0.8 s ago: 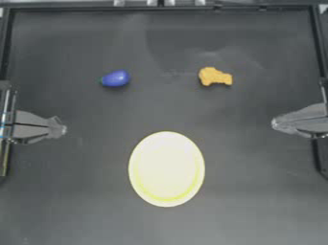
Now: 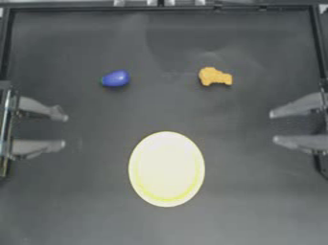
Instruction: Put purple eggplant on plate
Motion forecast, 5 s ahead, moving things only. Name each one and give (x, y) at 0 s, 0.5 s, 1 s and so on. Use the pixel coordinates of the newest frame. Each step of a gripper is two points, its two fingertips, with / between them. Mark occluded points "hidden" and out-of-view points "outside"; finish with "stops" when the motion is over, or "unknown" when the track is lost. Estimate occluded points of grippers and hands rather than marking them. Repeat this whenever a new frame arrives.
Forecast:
purple toy eggplant: (115, 79) (115, 79) (115, 79) (115, 79) (115, 79) (115, 79) (115, 79) (115, 78) (116, 78) (131, 91) (146, 126)
robot's left gripper: (61, 113)/(54, 153) (64, 89)/(65, 131) (67, 59)/(77, 98) (91, 47)/(98, 82) (109, 53)/(115, 83) (114, 56)/(121, 84) (117, 61)/(123, 88) (121, 62)/(126, 88) (121, 67)/(124, 88) (139, 75)/(138, 99) (154, 115)/(147, 143)
robot's right gripper: (273, 149)/(268, 110) (270, 152)/(265, 105) (265, 147)/(261, 101) (265, 144)/(262, 99) (262, 145)/(259, 100) (261, 145)/(258, 101) stops

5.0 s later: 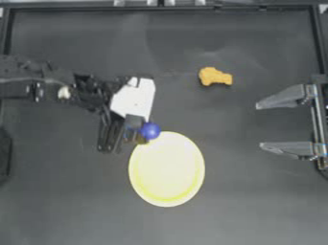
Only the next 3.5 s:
purple toy eggplant: (147, 129) (155, 159) (166, 161) (164, 168) (163, 174) (162, 176) stops
robot's left gripper: (156, 118)/(149, 146) (165, 145)/(157, 173) (175, 152)/(166, 178) (177, 161)/(168, 186) (177, 163)/(167, 191) (179, 161)/(167, 192) (183, 148)/(171, 182) (165, 124)/(155, 163)

